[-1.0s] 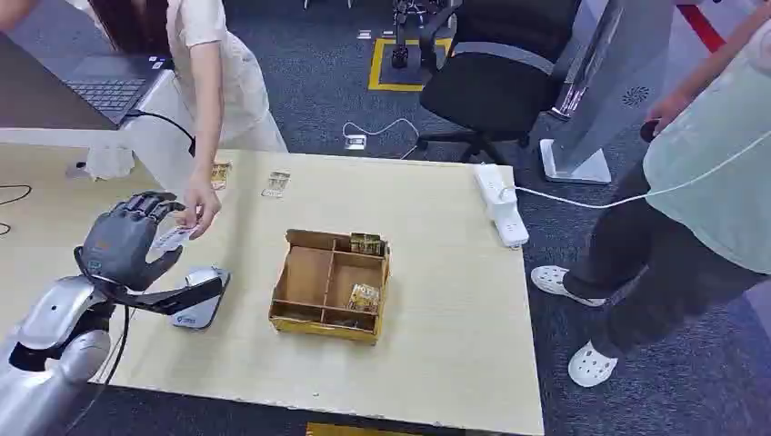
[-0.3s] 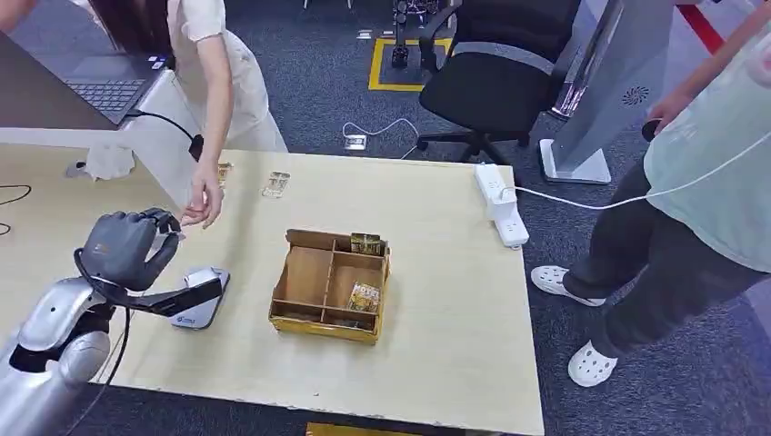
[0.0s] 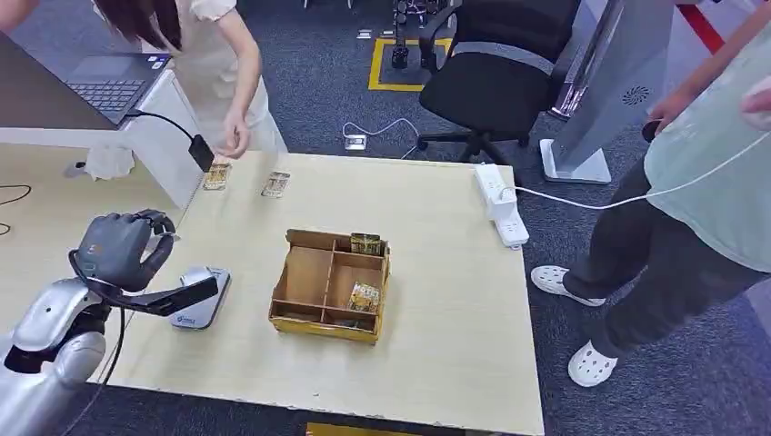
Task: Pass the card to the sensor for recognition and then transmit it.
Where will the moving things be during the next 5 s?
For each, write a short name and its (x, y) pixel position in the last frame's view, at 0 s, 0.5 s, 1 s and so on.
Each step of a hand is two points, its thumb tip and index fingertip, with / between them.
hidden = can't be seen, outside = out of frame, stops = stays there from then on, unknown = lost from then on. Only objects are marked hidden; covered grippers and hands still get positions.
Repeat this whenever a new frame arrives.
white card: (160, 240) hidden hidden hidden hidden hidden hidden (201, 283) (186, 179) (198, 155) (176, 124)
robot hand: (170, 237)/(172, 230) (174, 273)/(177, 264) (188, 292)/(189, 284) (200, 293)/(199, 285) (199, 283)/(198, 275) (209, 301)/(207, 291) (216, 310)/(214, 299) (216, 276)/(212, 267) (202, 173)/(194, 165) (208, 151)/(205, 143) (224, 207)/(236, 179)
left person's hand: (229, 146)/(217, 152) outside outside outside outside outside outside (188, 4)/(183, 12) (195, 85)/(210, 105) (211, 147)/(214, 164) (189, 114)/(194, 128)
right person's hand with watch: (753, 89)/(742, 106) (728, 132)/(709, 150) (707, 137)/(680, 157) (680, 142)/(649, 163) (641, 185)/(613, 208) (627, 220)/(601, 246) (630, 183)/(598, 210) (669, 1)/(652, 11) outside outside outside

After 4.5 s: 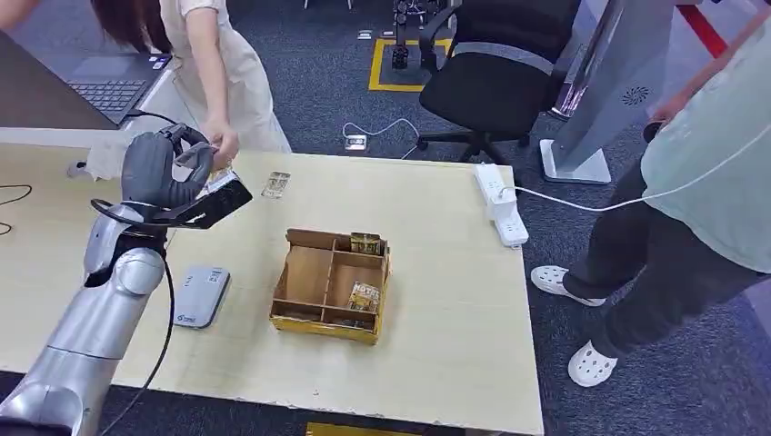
white card: (198, 155) (176, 124) (155, 92) (139, 66) stops
robot hand: (208, 151)/(205, 143) (224, 207)/(236, 179) (239, 263)/(267, 214) (258, 313)/(297, 248) (288, 336)/(321, 272) (300, 345)/(327, 278) (293, 339)/(317, 272) (287, 333)/(306, 265) (283, 328)/(298, 270) (282, 319)/(289, 297) (282, 316)/(287, 303)
left person's hand: (211, 147)/(214, 164) (189, 114)/(194, 128) (168, 81)/(173, 92) (151, 53)/(156, 62) (165, 56)/(169, 63) (221, 98)/(228, 97) (219, 108)/(225, 109) (217, 118)/(222, 120) (214, 124)/(220, 125) stops
right person's hand with watch: outside outside outside outside (734, 14)/(713, 36) (695, 50)/(668, 74) (690, 57)/(663, 83) (685, 65)/(658, 91) (686, 67)/(659, 94) (690, 66)/(664, 92) (698, 57)/(671, 84)

